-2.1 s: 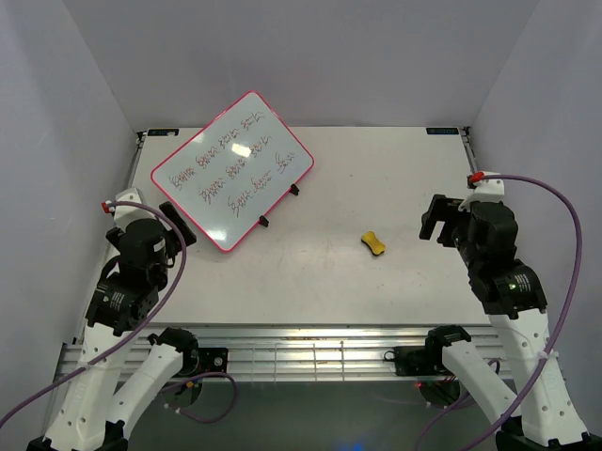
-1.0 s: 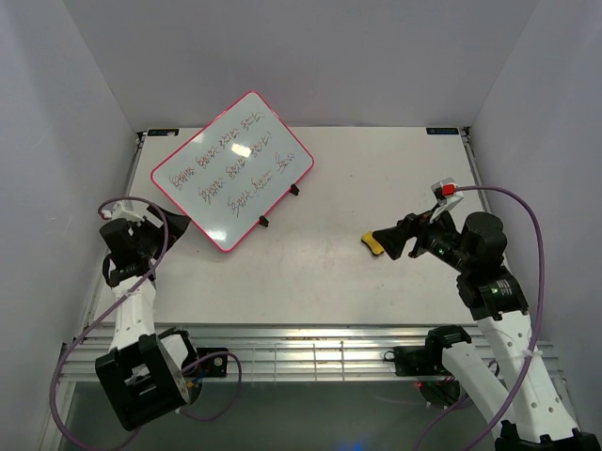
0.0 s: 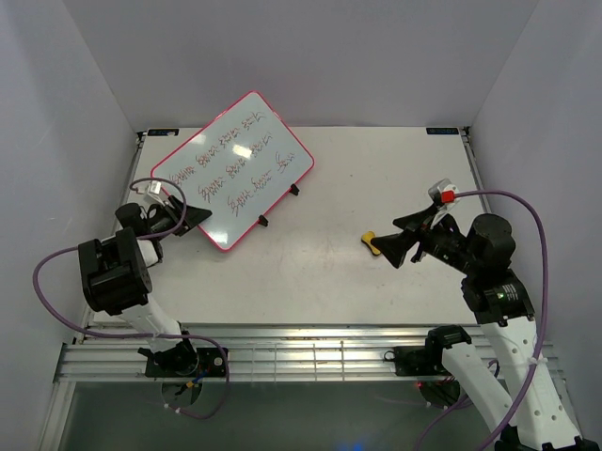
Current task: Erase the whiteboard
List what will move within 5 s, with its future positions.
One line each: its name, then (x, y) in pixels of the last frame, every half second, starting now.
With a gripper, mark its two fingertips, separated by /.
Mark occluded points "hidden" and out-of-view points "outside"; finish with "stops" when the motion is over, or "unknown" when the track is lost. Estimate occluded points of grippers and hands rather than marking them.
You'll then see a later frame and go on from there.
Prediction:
pink-framed whiteboard: (233, 171) (233, 170) (221, 165) (221, 156) (255, 152) (277, 215) (286, 227) (289, 229) (291, 231) (292, 231) (298, 234)
wire easel stand with black feet: (261, 189) (261, 188) (253, 185) (245, 182) hidden (245, 182) stops
robot's left gripper: (205, 215)/(211, 211) (211, 211)/(211, 211) (210, 208)/(211, 207) (198, 194)/(200, 193) (232, 192)/(234, 192) (246, 239)/(248, 238) (247, 246)/(250, 245) (248, 249)/(250, 248) stops
robot's right gripper: (371, 237)/(393, 220) (371, 237)/(393, 221) (372, 236)/(393, 220) (372, 231)/(394, 218) (379, 215)/(406, 215) (375, 221)/(403, 219) (366, 239)/(388, 234) (364, 248)/(380, 243) (366, 240)/(379, 236) (366, 241)/(378, 237) (370, 238)/(379, 235)

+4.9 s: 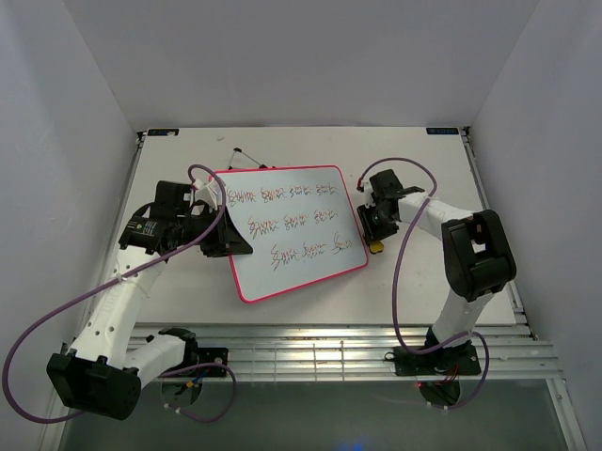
pink-framed whiteboard: (292, 231) (313, 243) (324, 253) (326, 256) (326, 260) (326, 262) (327, 263) stops
yellow eraser: (374, 242) (367, 212) (297, 222) (280, 227) (280, 222) (267, 225) (309, 228) (291, 233) (335, 235) (362, 239) (294, 254)
robot's left gripper: (248, 251)/(251, 250) (263, 256)/(266, 255) (271, 264)/(273, 262) (271, 268)/(274, 266) (272, 272)/(274, 270) (271, 274)/(274, 272) (272, 276)/(274, 274) stops
robot's right gripper: (368, 241)/(377, 238) (365, 210)/(375, 207) (291, 222)/(298, 216) (268, 233)/(275, 227) (274, 222)/(281, 216) (259, 227)/(265, 221) (282, 231)/(289, 226) (296, 232)/(304, 229) (332, 231)/(339, 230) (367, 236)/(375, 237) (291, 250)/(297, 247)

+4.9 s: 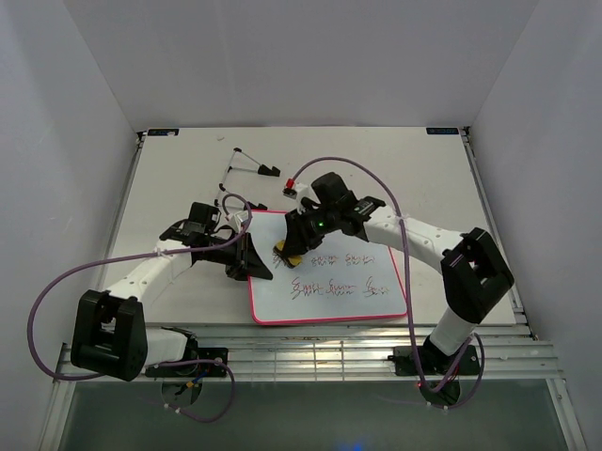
yellow eraser: (288, 254) (334, 255) (321, 261) (345, 262) (365, 259) (302, 257) (274, 259) (274, 267) (286, 278) (327, 280) (357, 276)
robot's right gripper: (284, 253)/(290, 249) (363, 248)/(372, 248) (275, 270)/(283, 265) (370, 259)/(378, 260) (360, 257)/(369, 257) (260, 261)/(268, 257) (312, 241)/(321, 238) (266, 270)/(274, 263) (286, 289)/(293, 283) (317, 281)/(325, 277) (356, 274)/(365, 273)

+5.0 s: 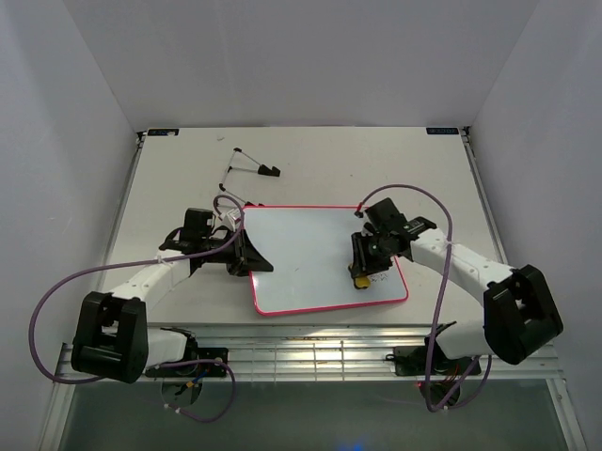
yellow eraser: (359, 276) (285, 273) (376, 268) (369, 277) (363, 273) (384, 284) (354, 281) (362, 264) (370, 236) (376, 242) (379, 246)
robot's right gripper: (351, 275)/(360, 273) (281, 271)/(289, 267) (372, 266)/(381, 268) (367, 274)/(376, 275) (354, 271)/(362, 273) (387, 283)/(396, 287) (343, 281)/(350, 282) (365, 263)/(374, 266) (365, 233)/(373, 235) (369, 236)/(377, 237) (384, 261)/(393, 263)

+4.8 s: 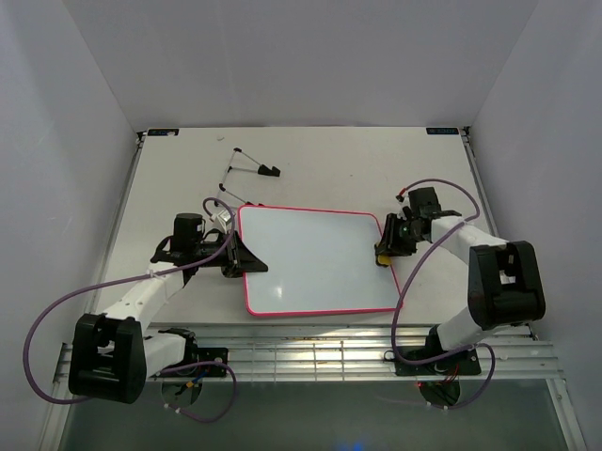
pink-framed whiteboard: (317, 260) (317, 259) (316, 258) (310, 248) (296, 220) (282, 185) (279, 156) (260, 135) (231, 120) (224, 126) (220, 139)
yellow eraser: (382, 255) (376, 236) (370, 217) (397, 217) (416, 235) stops
robot's left gripper: (266, 269)/(267, 267) (266, 268)/(267, 267) (265, 270)/(267, 268) (264, 266)/(265, 265) (257, 233)/(258, 233) (248, 205)/(250, 205) (236, 156)/(237, 156) (227, 146)/(228, 146) (199, 134)/(200, 133) (196, 144)/(198, 144) (195, 165)/(197, 165)
robot's right gripper: (377, 253)/(386, 255) (373, 240)/(381, 242) (366, 215)/(374, 217) (407, 204)/(416, 207) (410, 230)/(424, 235) (409, 227)/(431, 234) (398, 223)/(424, 230) (390, 223)/(415, 228) (382, 224)/(406, 228) (375, 227)/(398, 230) (372, 228)/(395, 230)

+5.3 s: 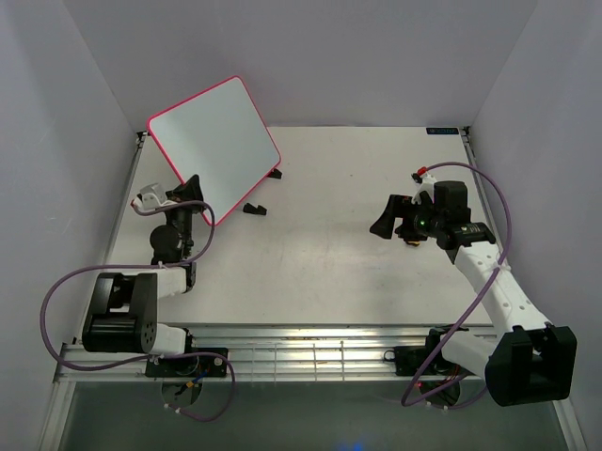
pink-framed whiteboard: (215, 148) (217, 155) (221, 159) (225, 160) (227, 160) (218, 165) stops
robot's left gripper: (192, 175)/(194, 175) (197, 188)/(199, 188) (205, 202)/(207, 202) (214, 208)/(216, 208) (215, 209)/(222, 211) (212, 219)/(236, 225) (205, 210)/(232, 216) (194, 211)/(221, 209) (183, 223)/(208, 213) (174, 225)/(198, 211) (148, 211)/(183, 201)
robot's right gripper: (371, 228)/(395, 229) (370, 229)/(392, 229) (368, 231)/(390, 230) (367, 230)/(389, 229) (367, 230)/(389, 229) (367, 230)/(389, 229) (367, 230)/(389, 229) (367, 230)/(389, 229) (367, 230)/(389, 229) (368, 231)/(389, 230) (397, 224)/(427, 224)

